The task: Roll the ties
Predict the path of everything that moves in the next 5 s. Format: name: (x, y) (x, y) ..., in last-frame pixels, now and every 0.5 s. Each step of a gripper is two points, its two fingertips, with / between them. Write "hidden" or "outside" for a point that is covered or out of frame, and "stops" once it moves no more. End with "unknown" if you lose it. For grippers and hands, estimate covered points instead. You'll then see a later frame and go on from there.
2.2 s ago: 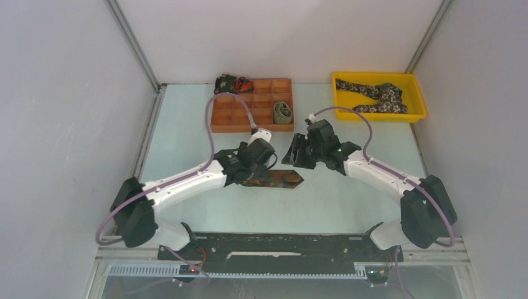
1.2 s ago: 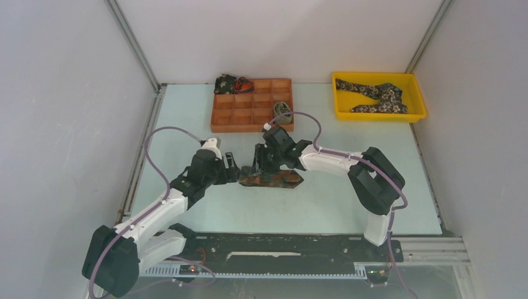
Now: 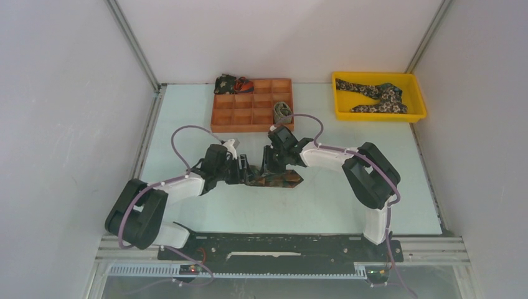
brown and green patterned tie: (272, 177) (272, 176) (267, 174) (261, 173) stops
robot's left gripper: (245, 178)/(256, 177) (251, 176)/(257, 175) (246, 173)/(253, 174) (240, 170)/(247, 172) (239, 167)/(245, 170) (243, 166)/(248, 170) (247, 168)/(256, 176) (255, 167)/(267, 174) (248, 156)/(263, 161) (220, 163)/(236, 163) (223, 162)/(239, 160)
robot's right gripper: (261, 175)/(265, 176) (262, 174)/(267, 175) (276, 165)/(280, 166) (289, 165)/(294, 166) (295, 163)/(300, 165) (301, 161)/(306, 163) (303, 160)/(308, 161) (301, 161)/(306, 162) (289, 165)/(295, 167) (257, 166)/(265, 167) (249, 166)/(253, 167)

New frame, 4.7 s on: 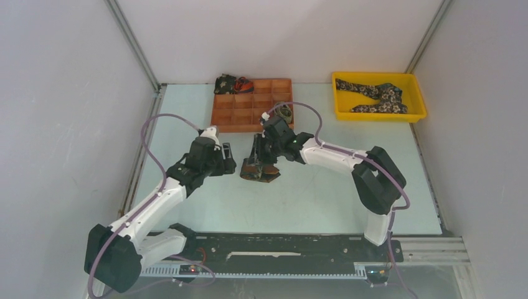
robot's left gripper: (219, 165)/(235, 164) (229, 162)/(244, 161) (238, 167)/(253, 166) (249, 170)/(257, 170) (255, 166)/(263, 167) (257, 165)/(264, 168) (252, 167)/(259, 169) (252, 168)/(259, 170) (250, 168)/(259, 170) (245, 169)/(262, 172) (233, 165)/(251, 165)
robot's right gripper: (248, 164)/(253, 164) (252, 167)/(255, 167) (257, 168)/(261, 168) (261, 169)/(265, 170) (269, 167)/(280, 169) (274, 169)/(287, 172) (267, 169)/(276, 172) (266, 170)/(269, 171) (265, 169)/(267, 170) stops

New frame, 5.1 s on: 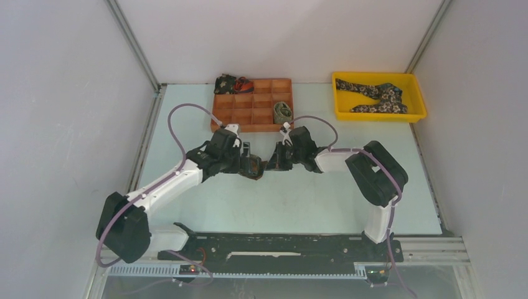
brown and green patterned tie: (252, 168) (254, 168) (256, 168) (255, 168) (254, 168) (253, 167) (252, 161) (254, 145) (257, 117) (262, 112) (262, 113)
robot's left gripper: (233, 167)/(251, 167) (238, 170)/(254, 170) (241, 170)/(255, 171) (242, 171)/(255, 171) (246, 172)/(258, 172) (241, 164)/(258, 164) (217, 165)/(238, 165) (199, 168)/(223, 169) (184, 172)/(209, 170) stops
robot's right gripper: (265, 168)/(265, 168) (262, 168)/(268, 169) (258, 169)/(268, 171) (256, 167)/(263, 169) (259, 169)/(259, 169) (260, 168)/(260, 168) (260, 165)/(260, 165) (263, 147)/(263, 147) (265, 117)/(265, 117) stops

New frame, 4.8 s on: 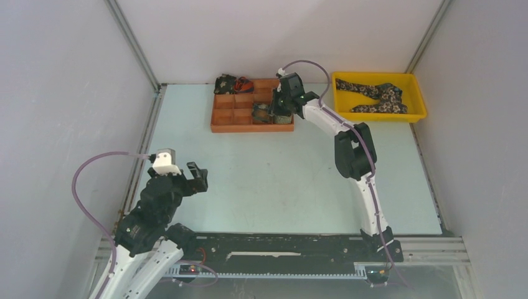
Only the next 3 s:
robot's right gripper: (269, 113)/(269, 113) (269, 115)/(269, 115) (270, 118)/(270, 118) (269, 122)/(272, 122) (273, 119)/(280, 118) (278, 113)/(298, 109) (308, 141)/(332, 139)

